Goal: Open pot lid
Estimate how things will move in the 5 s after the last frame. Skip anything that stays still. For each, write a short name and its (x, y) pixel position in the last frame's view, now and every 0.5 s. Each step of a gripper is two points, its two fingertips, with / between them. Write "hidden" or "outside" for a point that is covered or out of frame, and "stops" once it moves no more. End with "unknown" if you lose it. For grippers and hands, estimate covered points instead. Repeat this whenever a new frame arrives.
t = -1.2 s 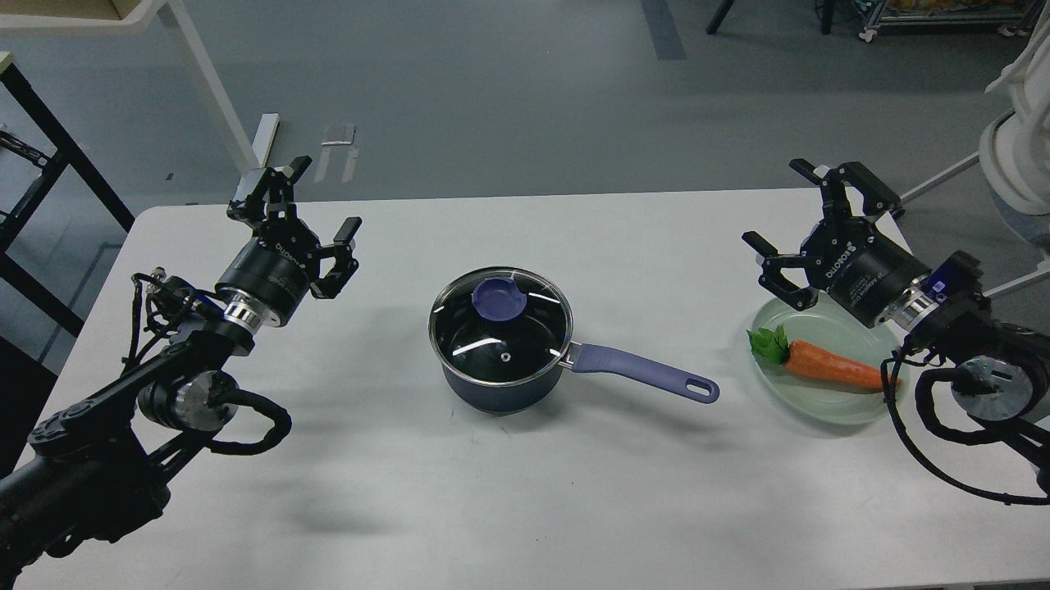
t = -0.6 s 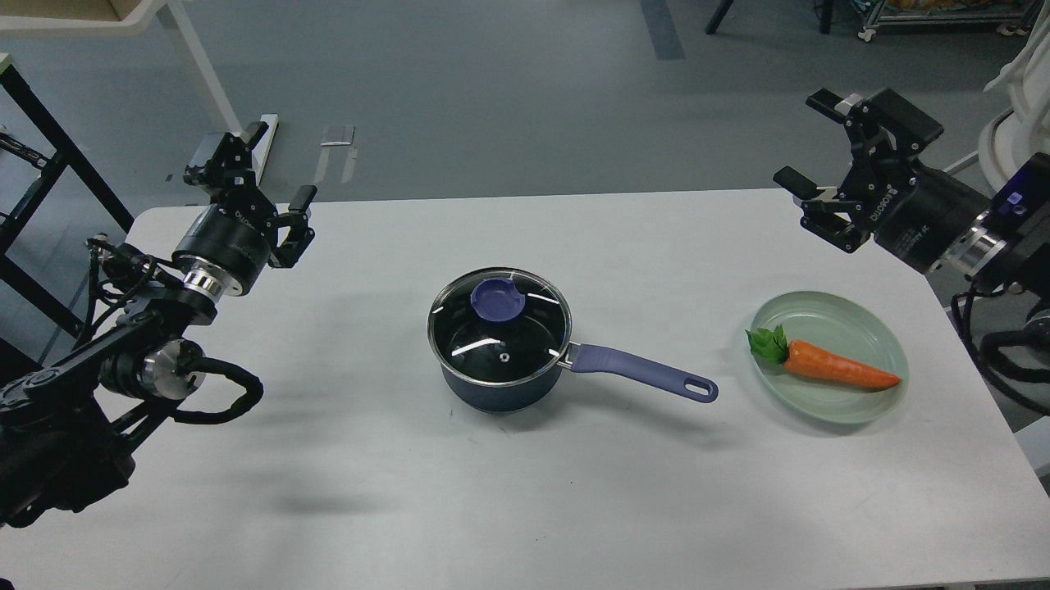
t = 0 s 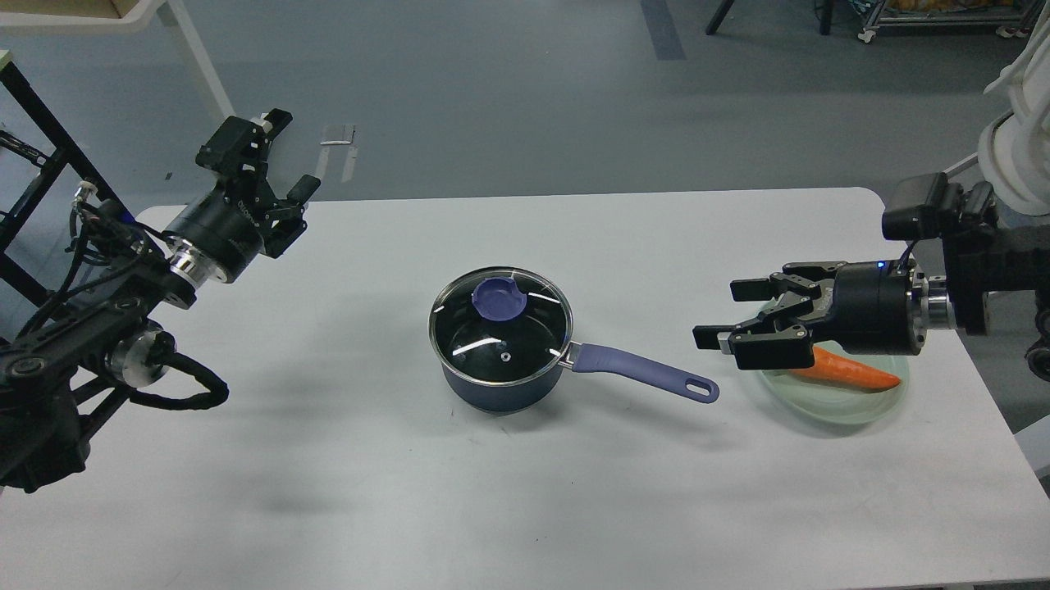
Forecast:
glass lid with blue knob: (500, 325) (500, 325) (500, 325) (500, 326) (502, 327) (506, 326) (506, 325) (507, 323) (509, 318) (427, 298) (291, 349)
robot's left gripper: (288, 115)/(313, 174) (333, 123)/(348, 179) (341, 121)/(355, 178) (345, 120)/(360, 176) (469, 206)/(435, 200) (521, 310)/(491, 249) (525, 313)/(493, 257) (521, 317)/(496, 274) (520, 310)/(506, 285) (417, 262)/(399, 236) (293, 339)/(272, 316)
robot's right gripper: (705, 347)/(739, 303) (685, 397)/(705, 338) (640, 395)/(653, 355) (645, 392)/(651, 372) (647, 389)/(654, 371) stops

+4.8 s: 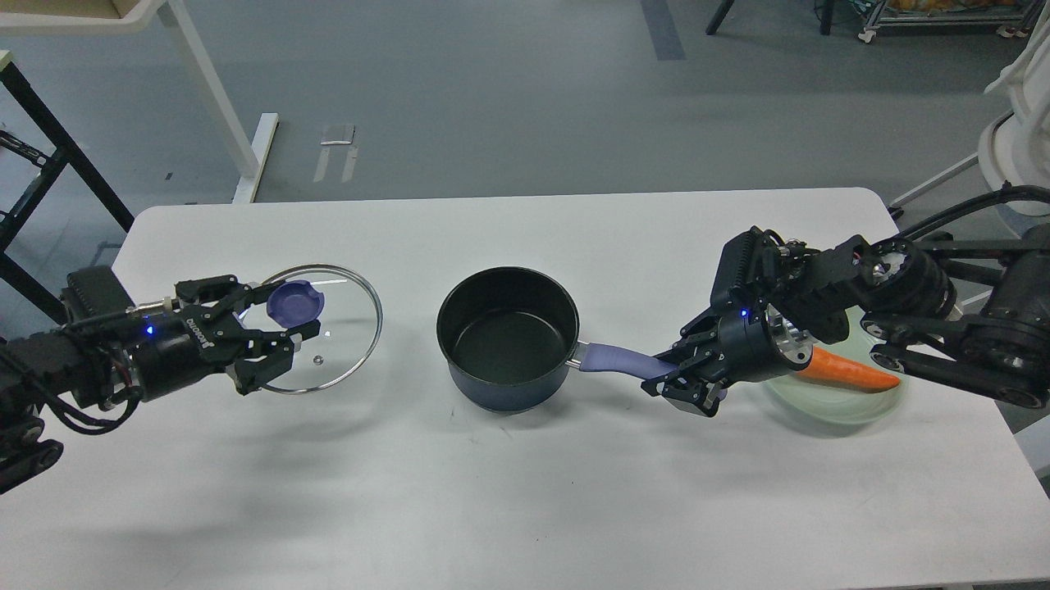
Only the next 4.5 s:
glass lid with blue knob: (312, 328) (259, 380) (266, 390) stops
robot's left gripper: (320, 310)/(300, 286) (267, 364)/(243, 340) (273, 388)/(240, 353) (273, 394)/(230, 349) (245, 294)/(193, 274) (214, 174)/(184, 206) (223, 106)/(238, 170) (244, 106)/(277, 172) (260, 135)/(304, 197) (274, 149)/(318, 210)
robot's right gripper: (654, 389)/(660, 371) (653, 387)/(659, 368) (650, 388)/(657, 369) (651, 387)/(658, 368) (648, 391)/(659, 358) (659, 351)/(686, 295) (770, 92)/(803, 110) outside/(958, 59) (945, 38)/(889, 120) (880, 133)/(831, 202)

